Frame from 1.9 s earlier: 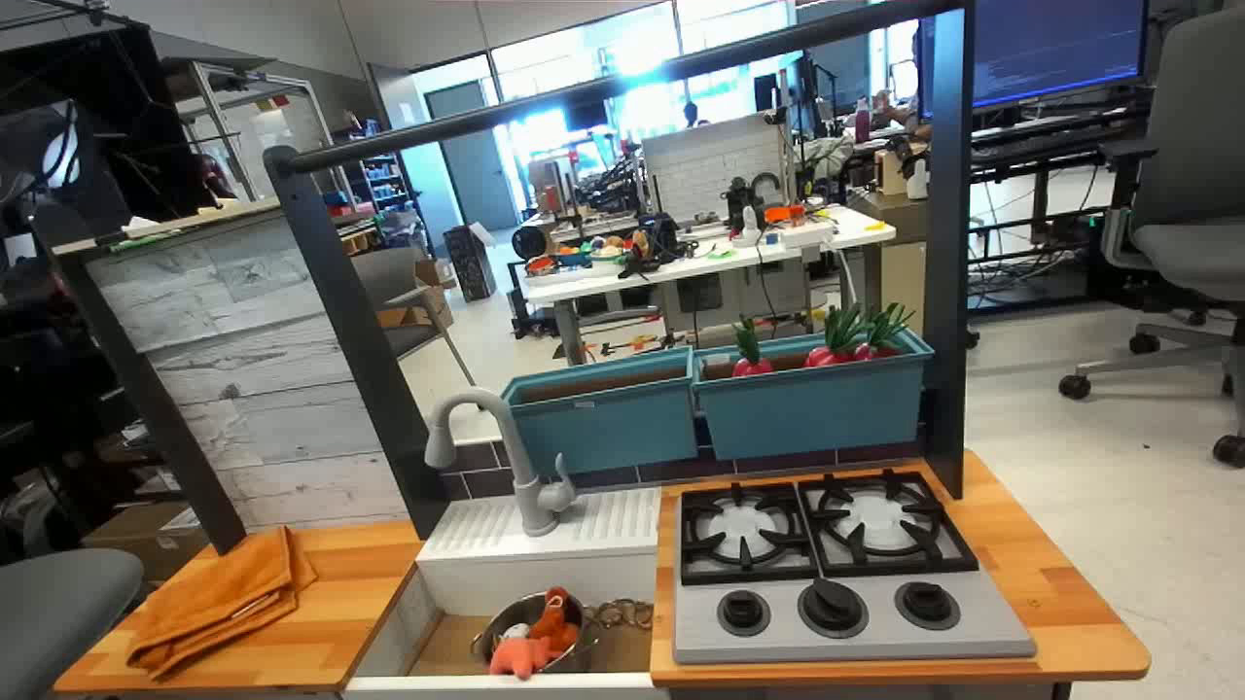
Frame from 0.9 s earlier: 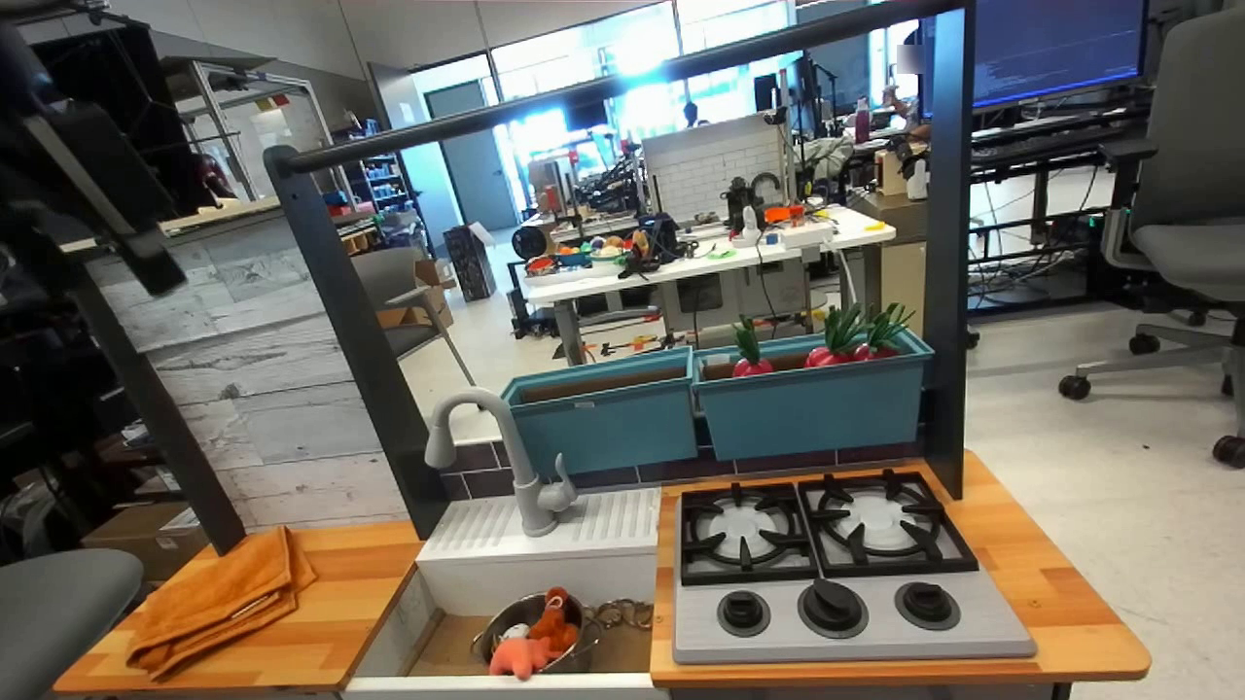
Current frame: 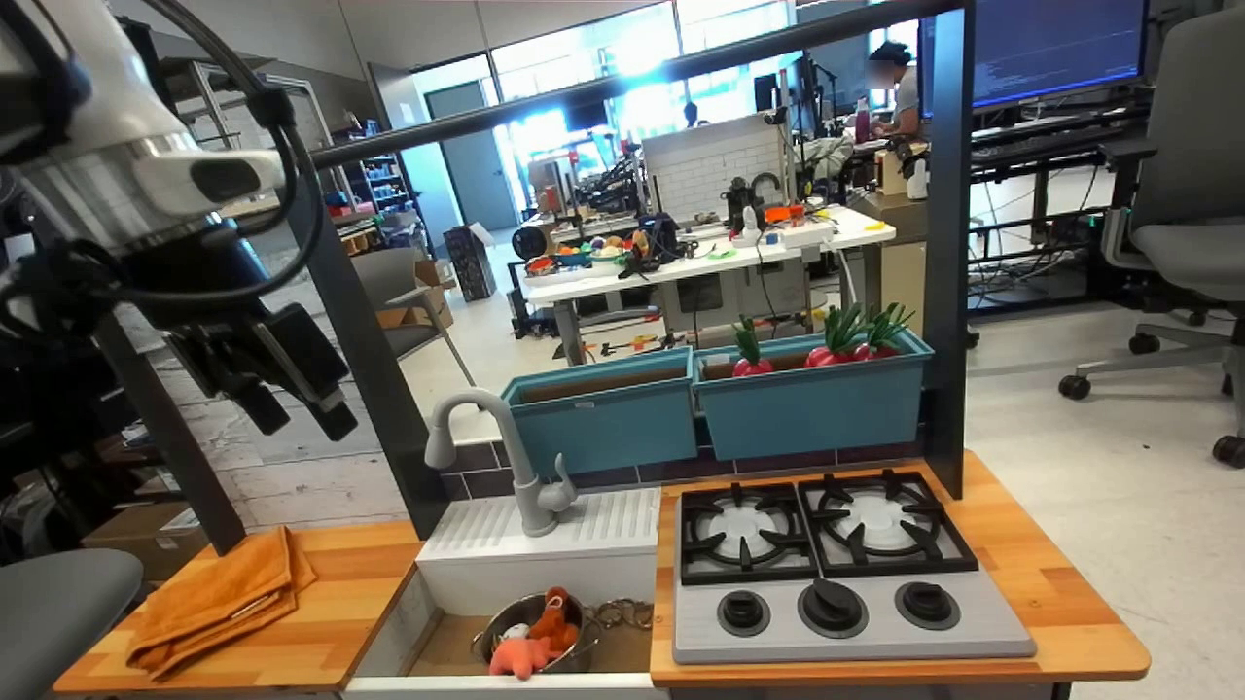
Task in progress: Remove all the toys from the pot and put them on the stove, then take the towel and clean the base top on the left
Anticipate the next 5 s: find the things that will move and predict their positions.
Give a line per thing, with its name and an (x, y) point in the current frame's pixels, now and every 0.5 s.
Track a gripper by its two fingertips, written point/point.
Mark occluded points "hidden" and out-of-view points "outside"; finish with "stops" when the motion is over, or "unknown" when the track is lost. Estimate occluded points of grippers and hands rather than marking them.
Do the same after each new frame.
pink plush toy: (517, 657) (517, 657) (517, 657) (517, 657) (517, 657) (543, 634) (551, 574) (638, 438) (724, 438) (754, 546) (766, 575)
gripper: (346, 430)/(283, 427) (482, 534)/(437, 529) (562, 625)/(523, 620) (555, 644)/(515, 631) (559, 693)/(524, 666) (550, 677)/(540, 670) (539, 614)/(536, 612) (621, 459)/(619, 457) (712, 462)/(711, 459) (721, 500)/(722, 480) (755, 523)/(748, 496)

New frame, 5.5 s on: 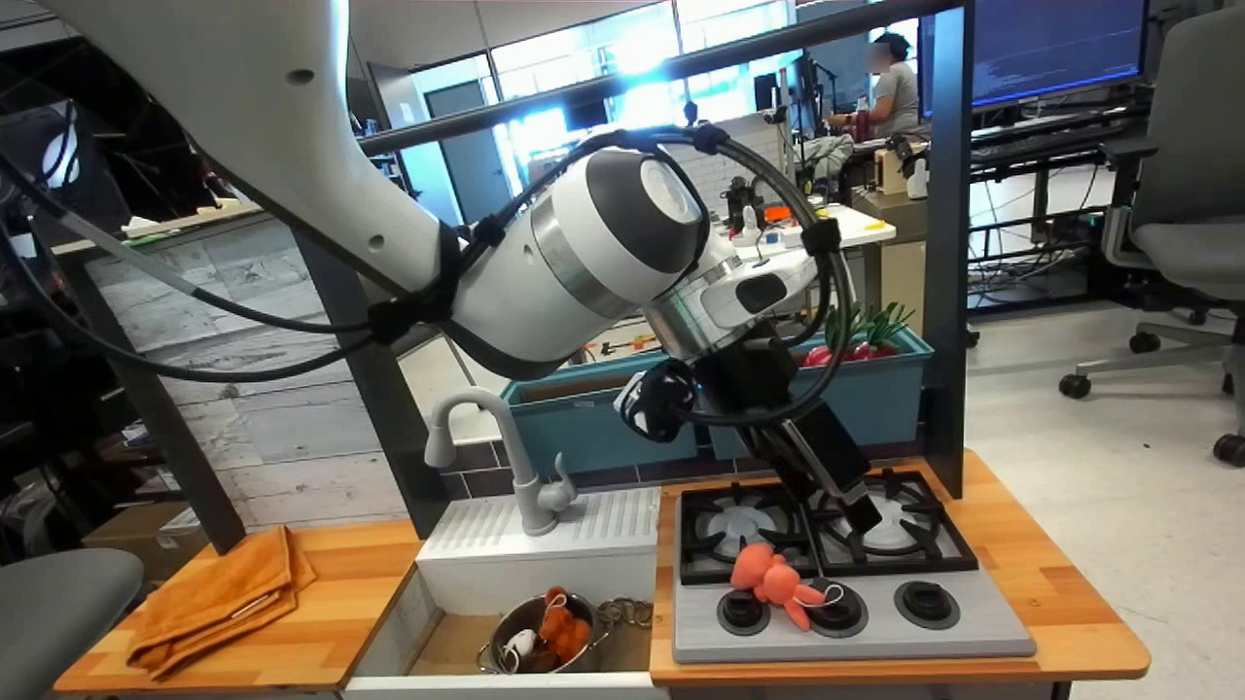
gripper: (871, 522)/(812, 497) (865, 507)/(798, 489) (860, 510)/(792, 484) (869, 451)/(780, 446) (804, 405)/(724, 406) (754, 498)/(672, 502) (617, 612)/(535, 621) (581, 623)/(498, 634) (561, 634)/(483, 640) (555, 613)/(518, 615) (584, 621)/(530, 621)

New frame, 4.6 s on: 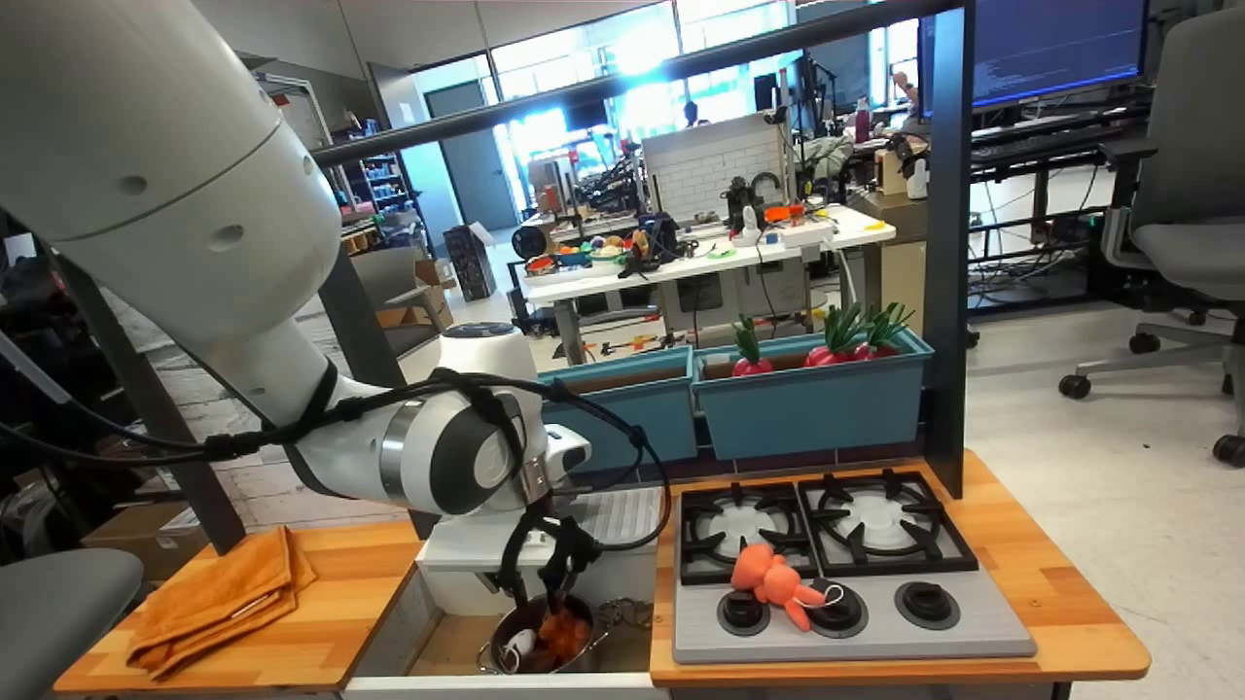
orange plush toy: (564, 624) (566, 629) (562, 636) (577, 581) (612, 487) (732, 395) (807, 415) (825, 438) (828, 453) stops
gripper: (557, 609)/(527, 610) (591, 629)/(530, 628) (580, 636)/(551, 636) (558, 619)/(549, 618) (605, 490)/(595, 489) (741, 368)/(731, 366) (832, 405)/(823, 402) (848, 440)/(806, 422) (809, 428)/(733, 415) (674, 482)/(597, 474) (563, 626)/(487, 626)

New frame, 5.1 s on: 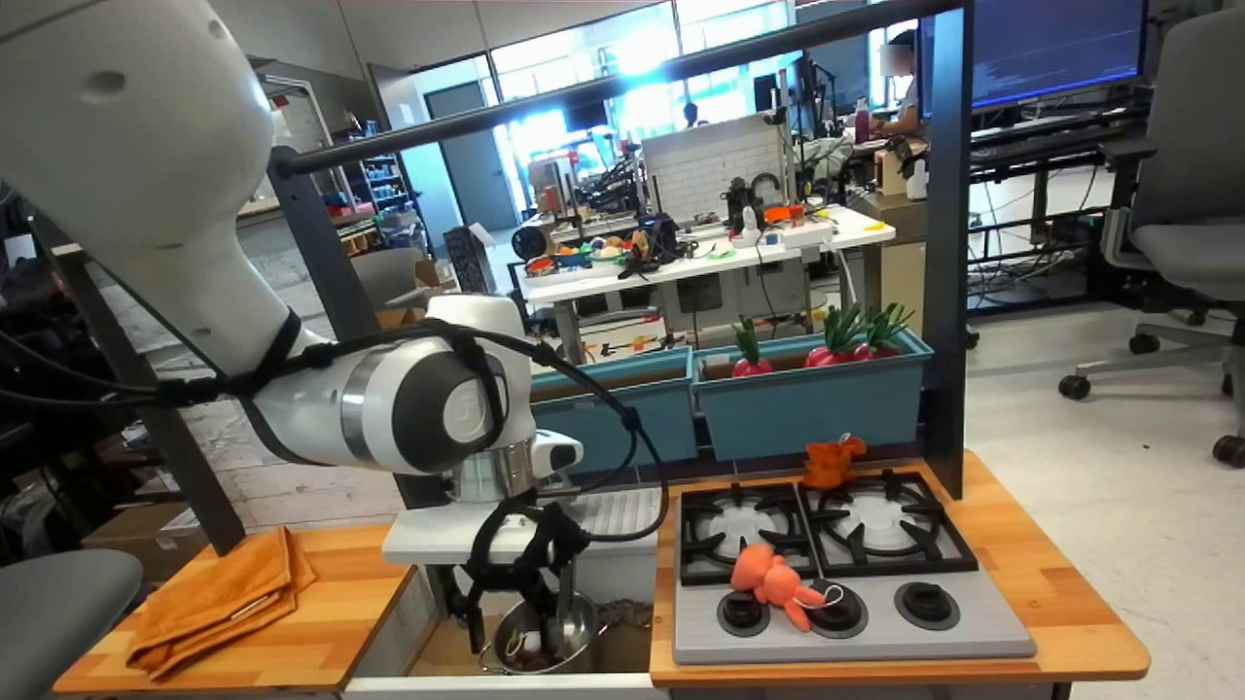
brown and white plush toy: (533, 647) (533, 647) (533, 647) (535, 648) (540, 649) (552, 629) (581, 550) (644, 447) (687, 424) (695, 469) (703, 513)
gripper: (548, 646)/(484, 648) (541, 653)/(501, 657) (576, 633)/(501, 642) (569, 642)/(525, 647) (550, 644)/(544, 645) (551, 635)/(550, 635) (576, 540)/(575, 540) (633, 419)/(632, 419) (717, 417)/(716, 417) (750, 453)/(724, 445) (759, 451)/(717, 440)

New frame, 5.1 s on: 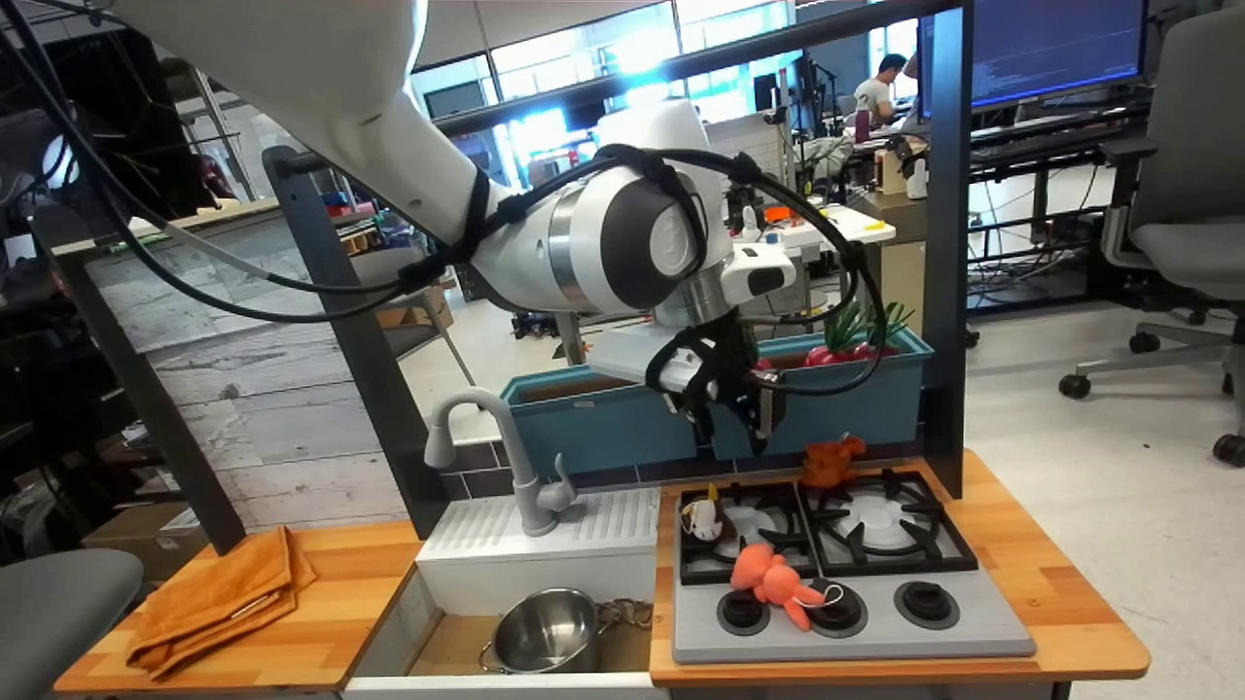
gripper: (760, 451)/(713, 439) (707, 386)/(634, 381) (554, 362)/(474, 352) (559, 431)/(477, 425) (535, 505)/(455, 499) (470, 518)/(389, 517) (267, 547)/(176, 559) (283, 550)/(194, 561) (284, 529)/(202, 550) (235, 568)/(163, 591) (265, 590)/(199, 609)

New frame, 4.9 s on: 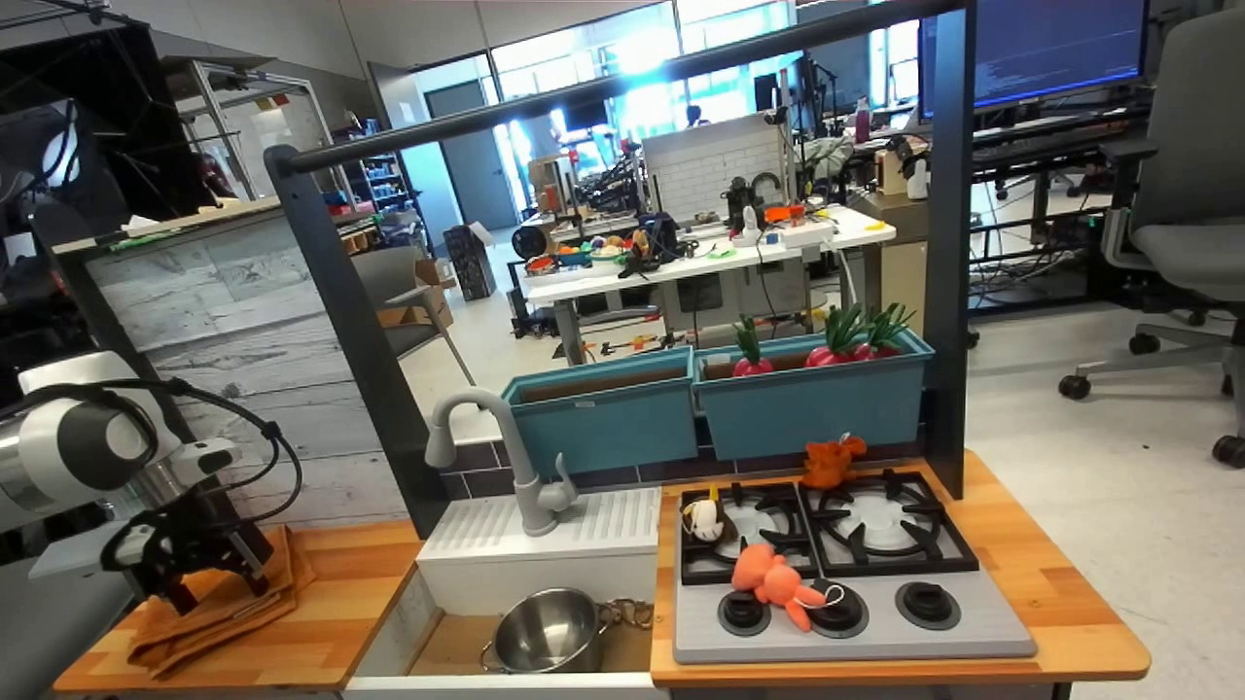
orange towel: (222, 601) (240, 612) (309, 594) (225, 616) (169, 627) (333, 587) (241, 612) (171, 631) (323, 611) (265, 609) (206, 607)
gripper: (264, 591)/(197, 610) (291, 614)/(227, 635) (362, 603)/(307, 619) (289, 629)/(227, 646) (206, 657)/(135, 678) (385, 594)/(333, 606) (294, 629)/(234, 645) (221, 663)/(153, 684) (372, 626)/(318, 642) (347, 611)/(291, 636) (255, 605)/(199, 627)

